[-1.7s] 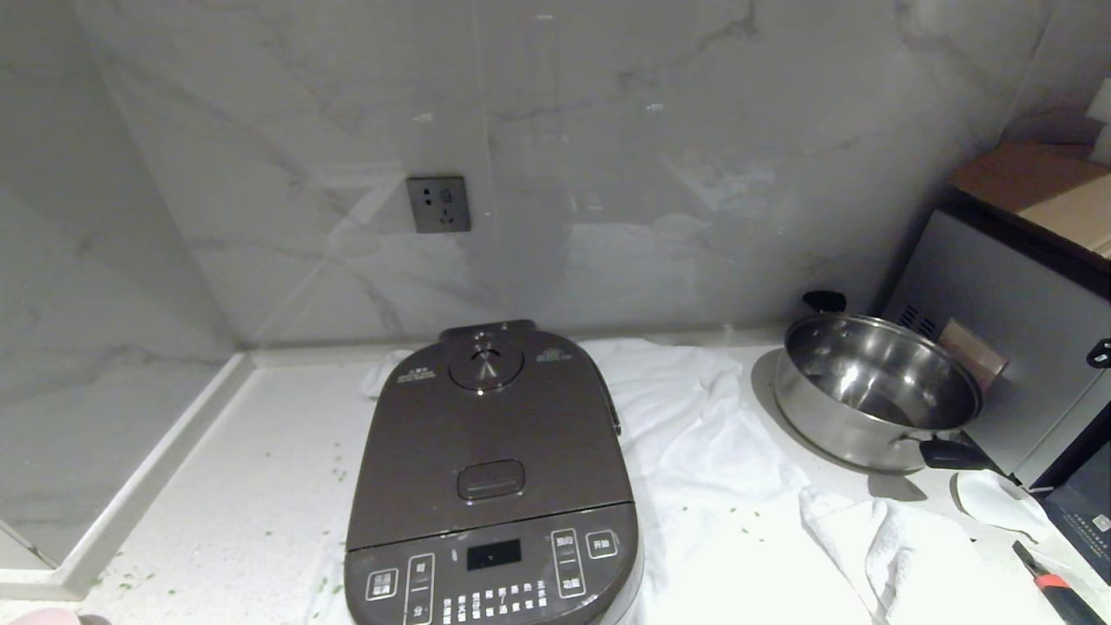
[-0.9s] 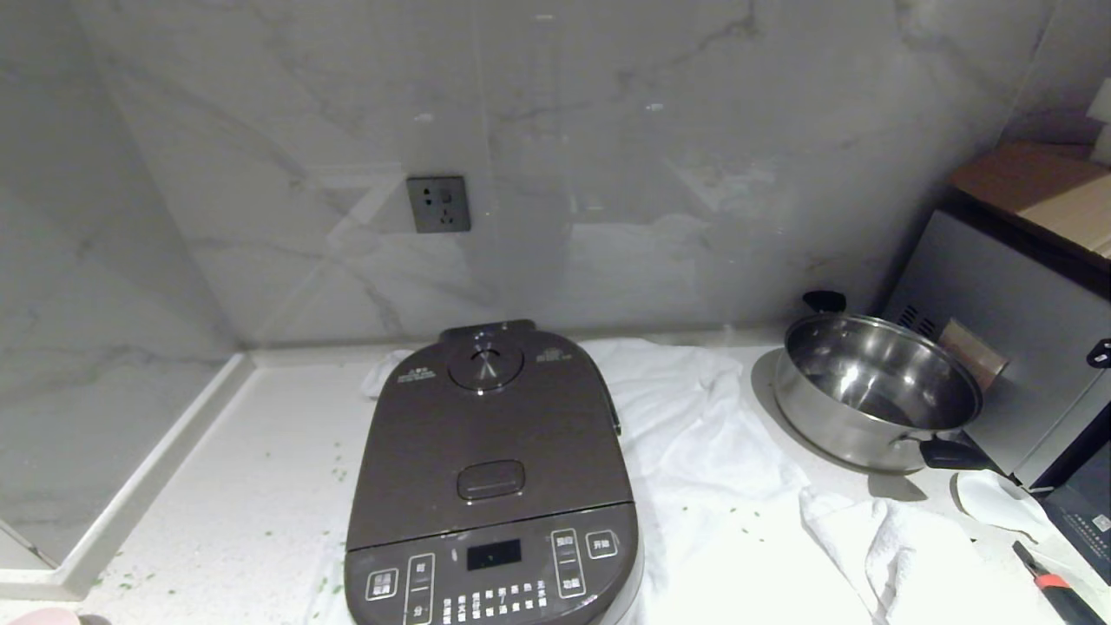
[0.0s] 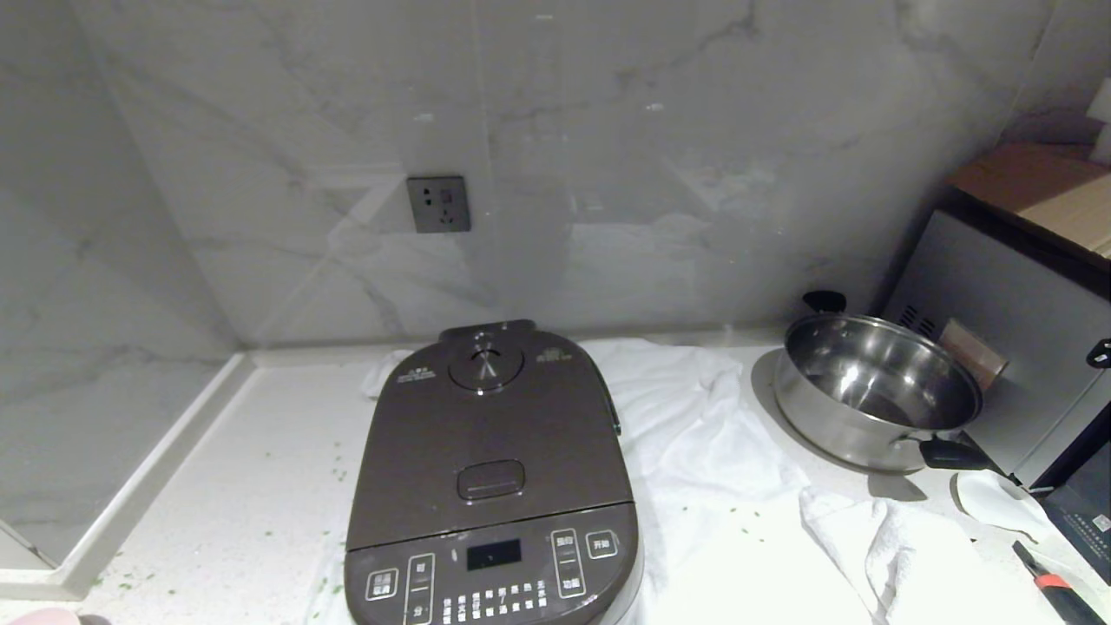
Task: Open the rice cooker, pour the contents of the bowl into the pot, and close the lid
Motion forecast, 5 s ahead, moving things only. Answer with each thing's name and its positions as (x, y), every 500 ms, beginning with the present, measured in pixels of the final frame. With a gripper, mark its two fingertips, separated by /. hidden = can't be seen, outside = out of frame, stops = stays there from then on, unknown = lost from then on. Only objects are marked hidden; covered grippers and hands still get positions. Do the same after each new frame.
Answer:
robot's right gripper: outside outside outside outside outside (977, 293)/(978, 292) (675, 349)/(676, 348) (548, 423)/(549, 422) (458, 462)/(460, 461) (474, 473)/(476, 473) (481, 475)/(483, 475)

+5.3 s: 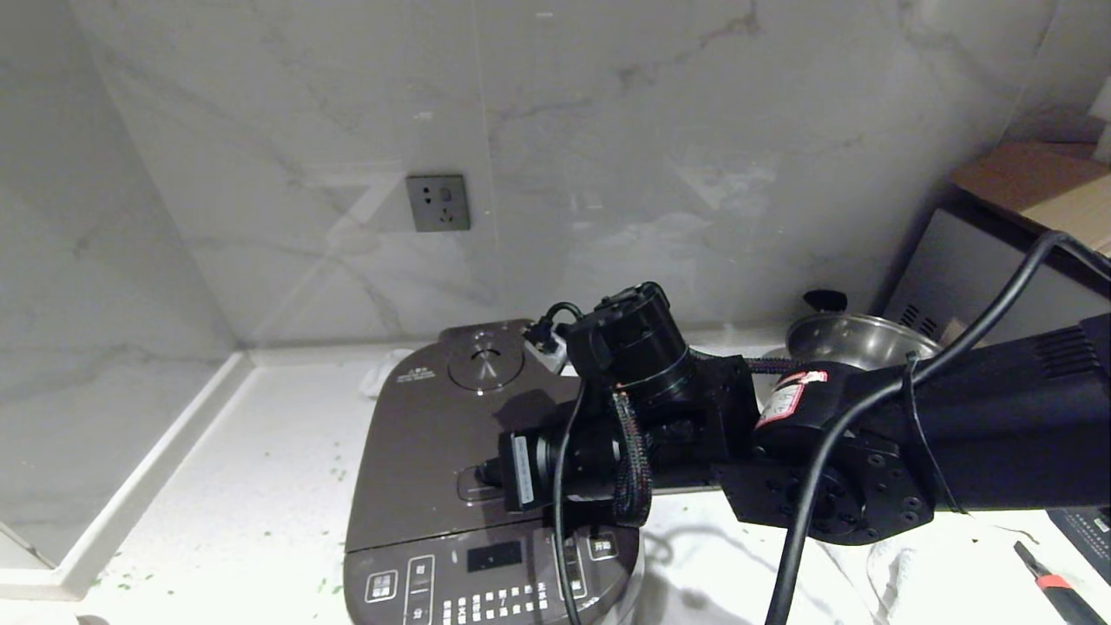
rice cooker lid: (490, 436) (489, 435) (486, 427) (460, 314) (455, 273) stops
robot's right gripper: (485, 472)/(487, 472) (492, 483)/(494, 482) (492, 458)/(494, 458) (499, 329)/(501, 328) (591, 241)/(593, 240) (779, 259)/(781, 258) (1001, 303)/(1003, 303) outside outside outside outside

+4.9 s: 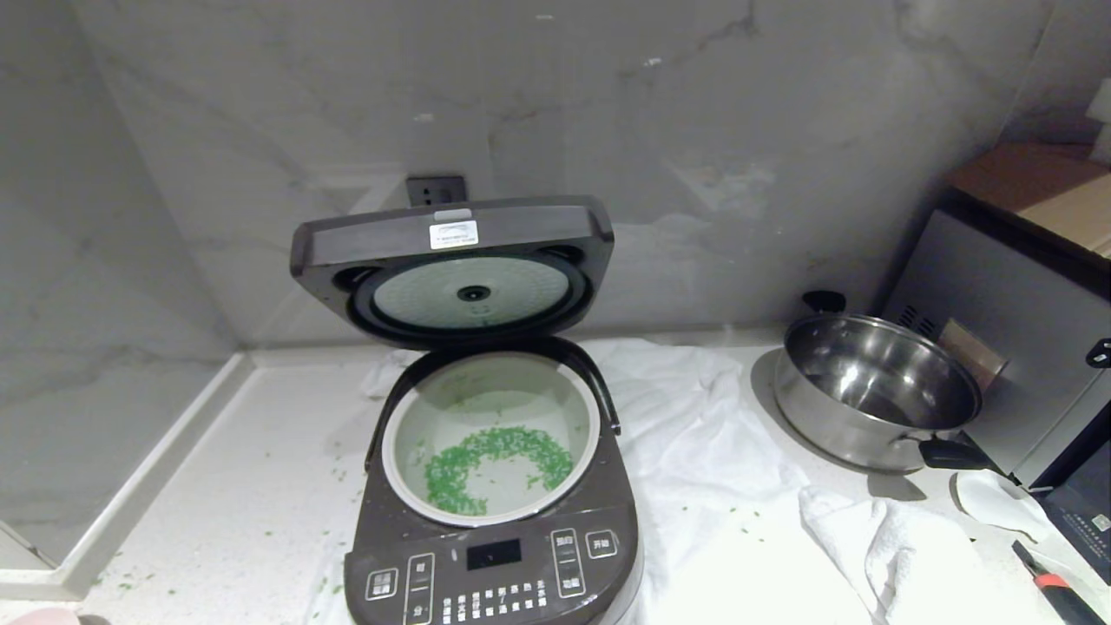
rice cooker lid: (455, 273) (455, 273) (460, 262) (466, 247) (535, 239) (673, 247) (839, 278) (1004, 309) (1065, 337) (1073, 364) (1076, 373)
chrome faucet handle: hidden hidden hidden hidden hidden hidden hidden (222, 371) (213, 383) (199, 400) (194, 406)

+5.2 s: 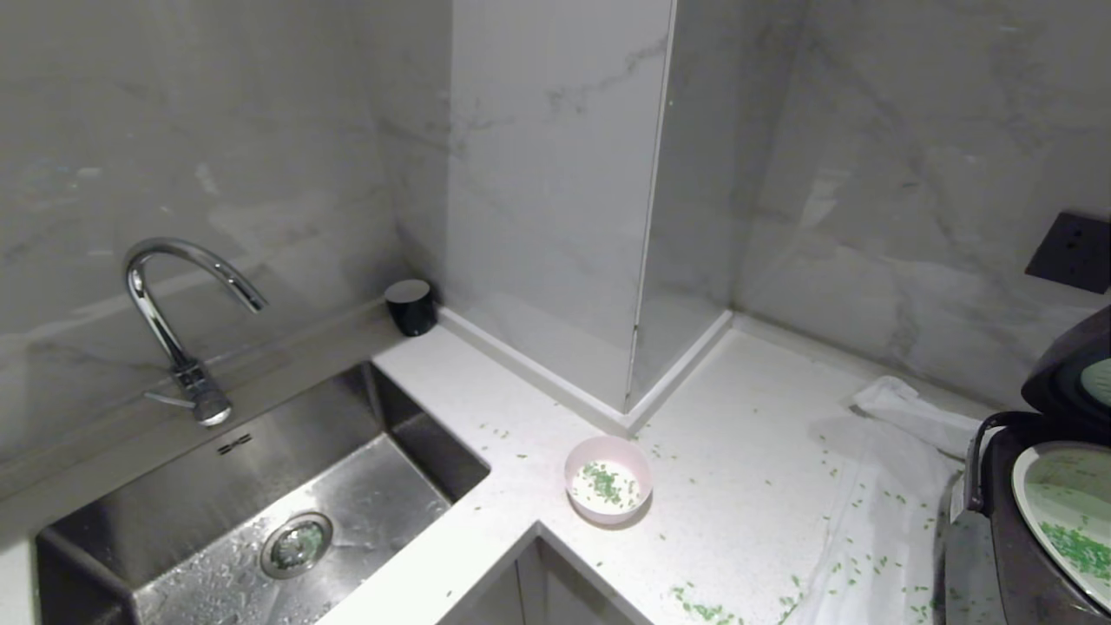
robot's left gripper: outside (12, 527)/(17, 526) (74, 461)/(78, 459) (126, 439)/(144, 429) (125, 444)/(187, 408) (108, 442)/(181, 396) (126, 421)/(198, 375) (120, 423)/(193, 377) (135, 413)/(171, 391) (152, 399)/(156, 396) (153, 402)/(157, 400)

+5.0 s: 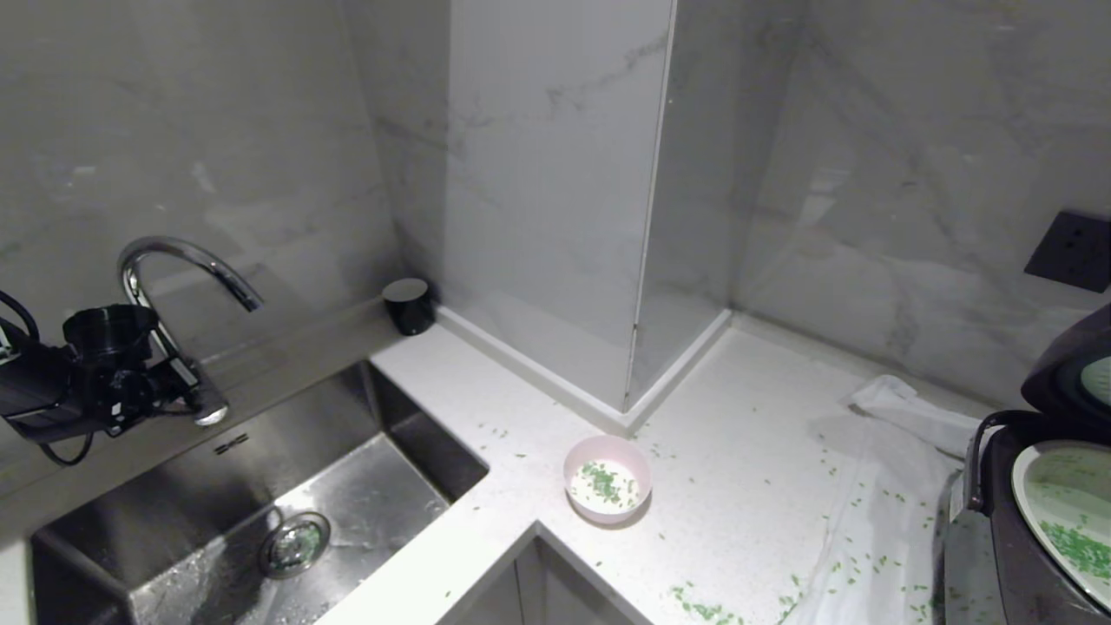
robot's left gripper: (153, 402)/(157, 400) (154, 405)/(158, 403) (155, 408)/(159, 406) (157, 415)/(160, 413) (159, 416)/(163, 414) (161, 418)/(164, 416) (159, 416)/(163, 414) (153, 421)/(169, 413) (134, 431)/(188, 402) (127, 434)/(195, 396) (150, 417)/(166, 408)

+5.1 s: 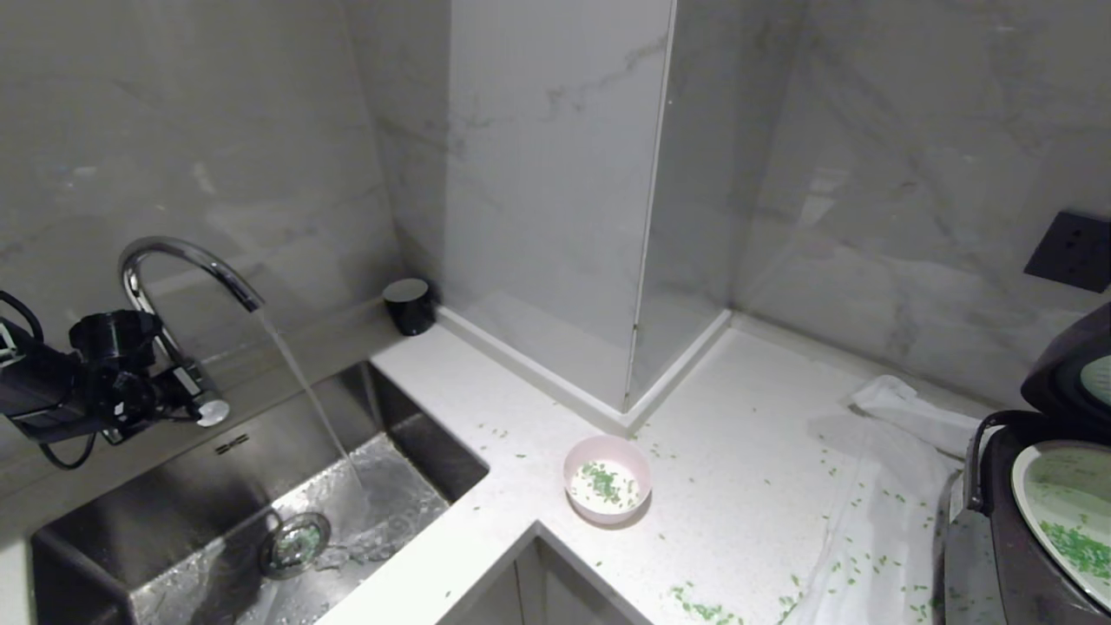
robot's left gripper: (150, 416)/(163, 408) (147, 417)/(161, 410) (150, 417)/(163, 409) (131, 427)/(182, 398) (128, 424)/(197, 385) (135, 444)/(213, 400) (197, 458)/(279, 419) (285, 447)/(368, 422) (407, 417)/(488, 408) (491, 433)/(570, 433) (540, 461)/(618, 470)

